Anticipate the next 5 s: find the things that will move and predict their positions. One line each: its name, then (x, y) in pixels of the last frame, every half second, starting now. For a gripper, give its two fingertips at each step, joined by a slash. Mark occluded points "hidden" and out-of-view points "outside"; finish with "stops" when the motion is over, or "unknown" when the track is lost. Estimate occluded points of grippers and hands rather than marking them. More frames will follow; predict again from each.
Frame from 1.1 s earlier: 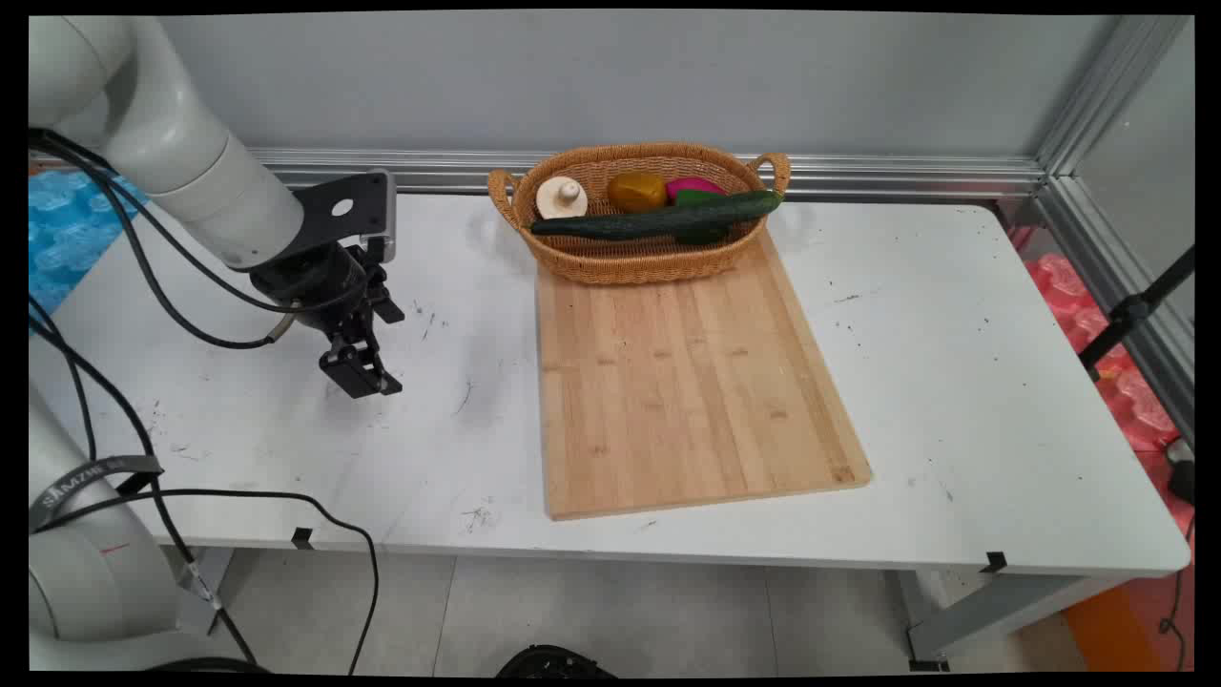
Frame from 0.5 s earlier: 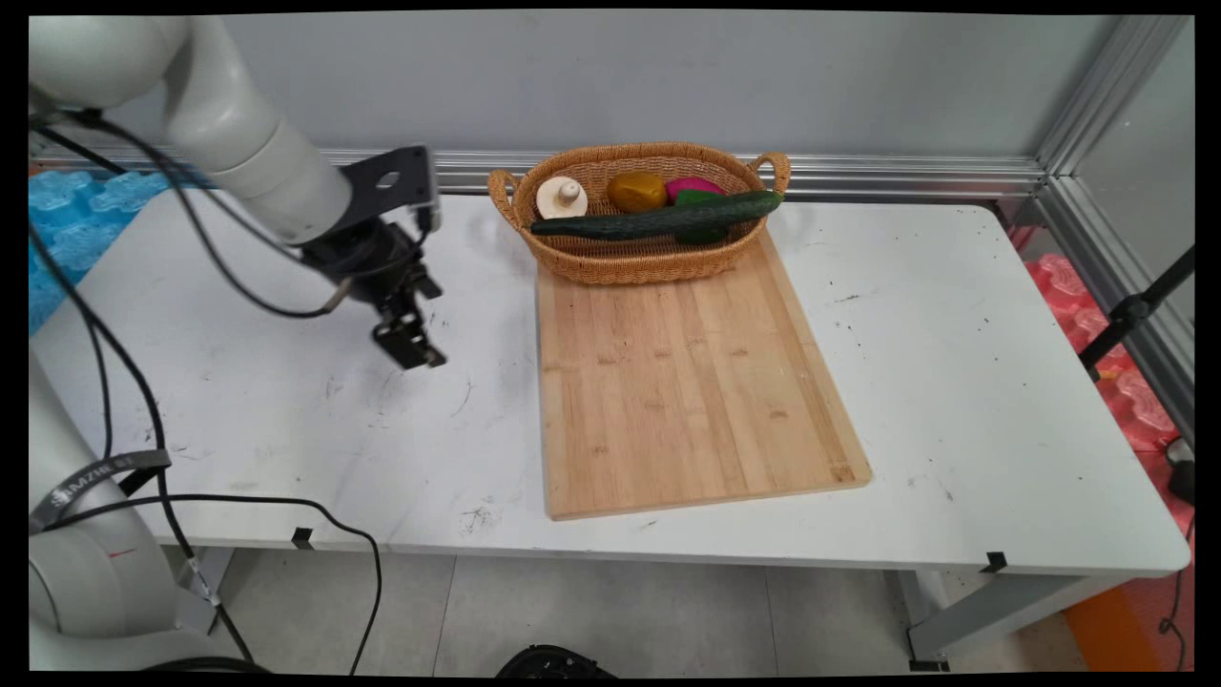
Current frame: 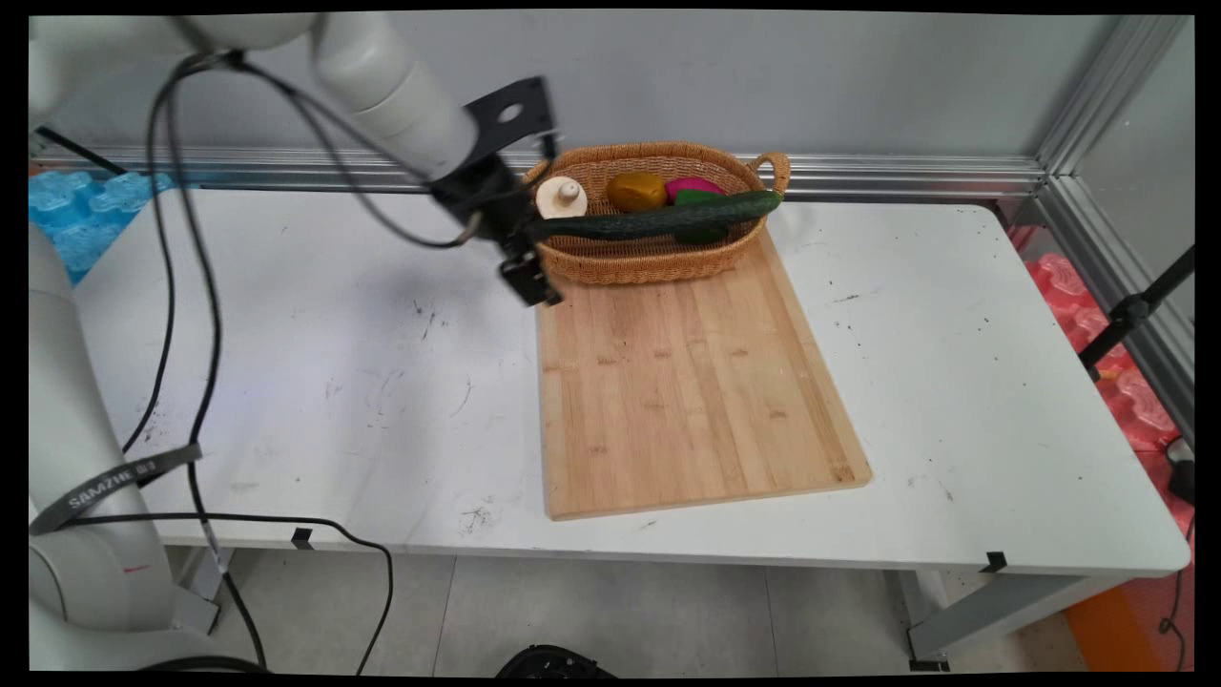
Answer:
green cucumber: (662, 218) (662, 218) (662, 218) (662, 218) (661, 219) (664, 211) (684, 191) (723, 189) (759, 226) (741, 305) (720, 366)
robot gripper: (555, 300)/(544, 237) (623, 253)/(615, 196) (651, 231)/(647, 183) (654, 238)/(650, 195) (655, 242)/(651, 204) (661, 237)/(654, 200) (686, 220)/(673, 182) (728, 221)/(712, 181) (763, 264)/(746, 218) (748, 346)/(731, 297) (728, 407)/(712, 357)

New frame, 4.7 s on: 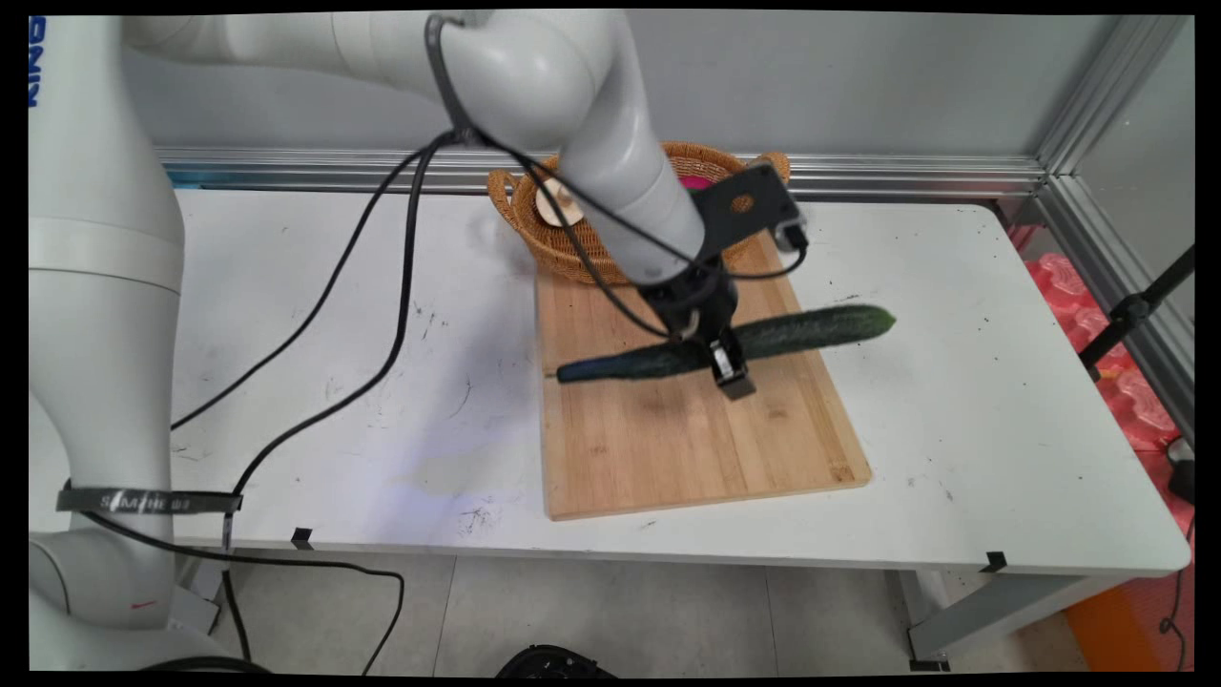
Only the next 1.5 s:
green cucumber: (729, 343) (712, 382) (697, 403) (687, 426)
robot gripper: (736, 385)/(719, 336) (720, 422)/(705, 372) (706, 439)/(691, 393) (702, 452)/(687, 408)

